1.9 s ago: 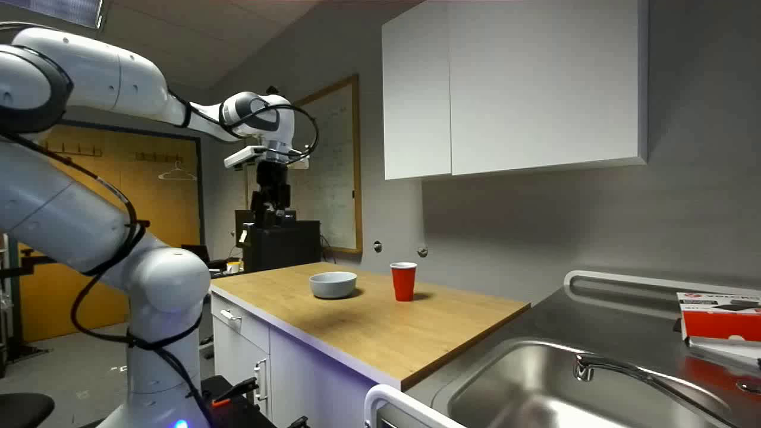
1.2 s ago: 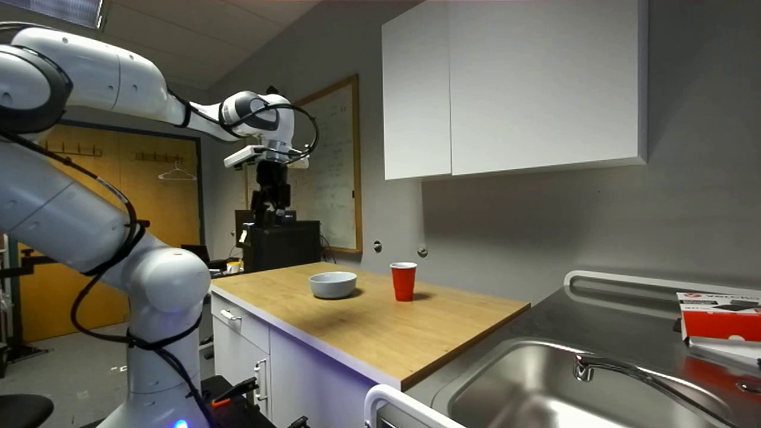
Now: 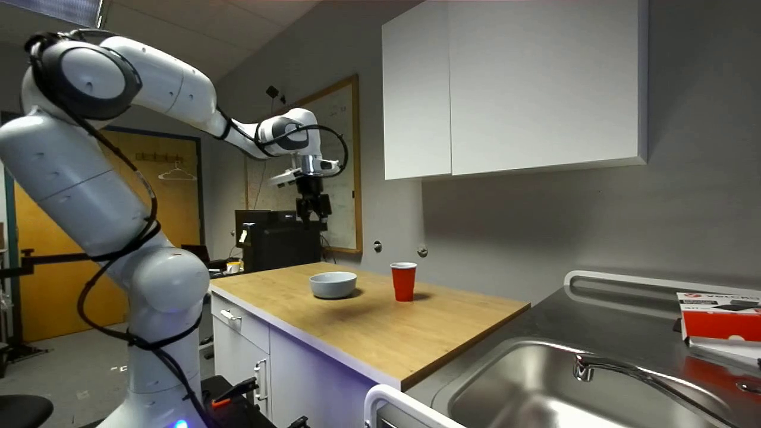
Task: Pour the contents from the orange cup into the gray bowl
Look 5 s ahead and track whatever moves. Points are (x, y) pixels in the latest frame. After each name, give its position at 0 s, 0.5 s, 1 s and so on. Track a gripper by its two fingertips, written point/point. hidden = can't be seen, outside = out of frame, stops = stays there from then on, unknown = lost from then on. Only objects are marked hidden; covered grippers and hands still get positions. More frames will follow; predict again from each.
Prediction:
gripper: (324, 230)/(308, 230) (362, 222)/(349, 222) (399, 216)/(387, 217) (420, 245)/(408, 245) (421, 261)/(411, 259) (416, 260)/(406, 257) (412, 258)/(402, 257) (411, 258)/(401, 257) (411, 259)/(401, 258) (418, 274)/(408, 272) (421, 288)/(415, 286)

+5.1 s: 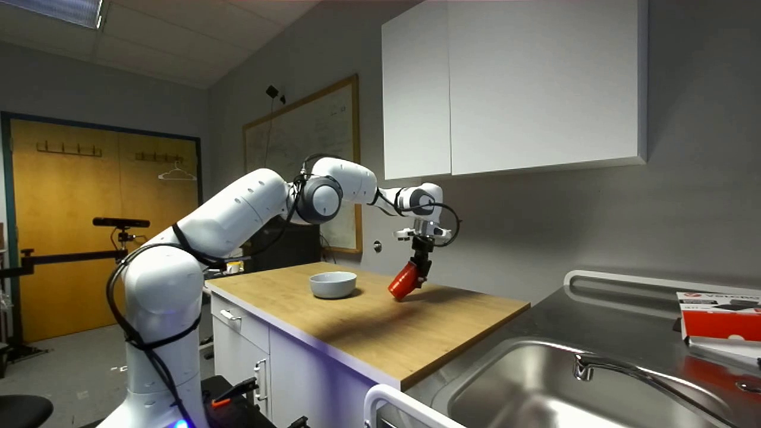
orange-red plastic cup: (404, 281) (401, 276) (404, 266) (400, 262) (387, 259) (371, 257) (356, 256) (351, 252) (350, 246) (348, 238) (347, 230)
gripper: (419, 287)/(415, 286) (410, 276)/(410, 276) (408, 257)/(407, 257) (406, 247)/(405, 248) (389, 247)/(389, 248) (370, 241)/(370, 242) (353, 242)/(353, 243) (346, 241)/(346, 242) (342, 235)/(342, 236) (338, 232)/(339, 232) (335, 223)/(336, 223)

